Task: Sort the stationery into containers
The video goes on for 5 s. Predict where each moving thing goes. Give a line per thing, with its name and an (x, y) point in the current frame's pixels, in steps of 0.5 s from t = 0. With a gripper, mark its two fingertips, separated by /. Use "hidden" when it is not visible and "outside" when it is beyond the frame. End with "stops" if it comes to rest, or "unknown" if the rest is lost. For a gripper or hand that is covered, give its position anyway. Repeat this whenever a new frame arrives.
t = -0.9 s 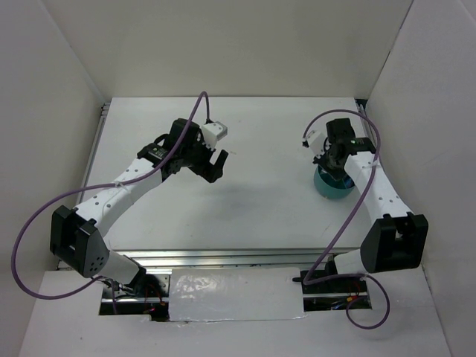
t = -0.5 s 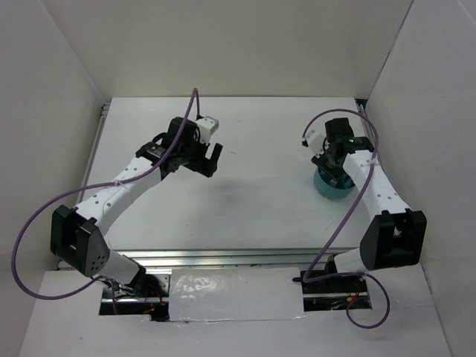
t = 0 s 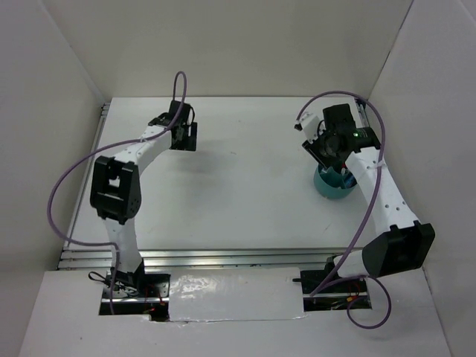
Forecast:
small tan eraser: hidden hidden hidden hidden hidden (222, 152) (238, 167) (245, 169) (247, 168) (293, 162) hidden
robot's left gripper: (169, 148)/(189, 149) (177, 147)/(195, 147) (176, 142)/(192, 146) (187, 144)/(197, 149) (192, 156)/(198, 159) (220, 146)/(224, 154) (240, 163)/(243, 175) (246, 162)/(249, 174) (248, 161)/(251, 173) (223, 146)/(239, 169) (210, 156)/(229, 171)
robot's right gripper: (321, 163)/(326, 158) (319, 167)/(324, 163) (320, 170)/(325, 165) (320, 169)/(325, 164) (299, 170)/(307, 165) (272, 156)/(279, 152) (252, 161)/(255, 159) (243, 165)/(248, 163) (246, 163)/(247, 163) (292, 155)/(293, 155) (334, 170)/(335, 169)

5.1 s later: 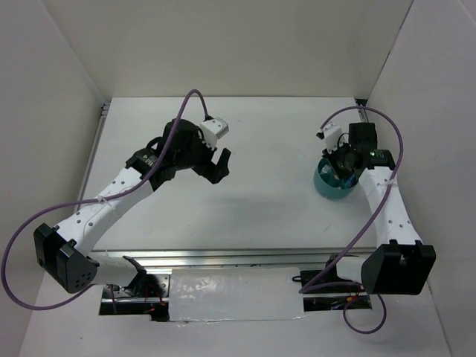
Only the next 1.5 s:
robot's left gripper: (210, 156)/(228, 171) (209, 156)/(228, 171) (208, 157)/(227, 171) (196, 155)/(216, 166)
robot's right gripper: (335, 171)/(336, 170) (334, 171)/(336, 170) (332, 175)/(334, 174) (324, 171)/(331, 165)

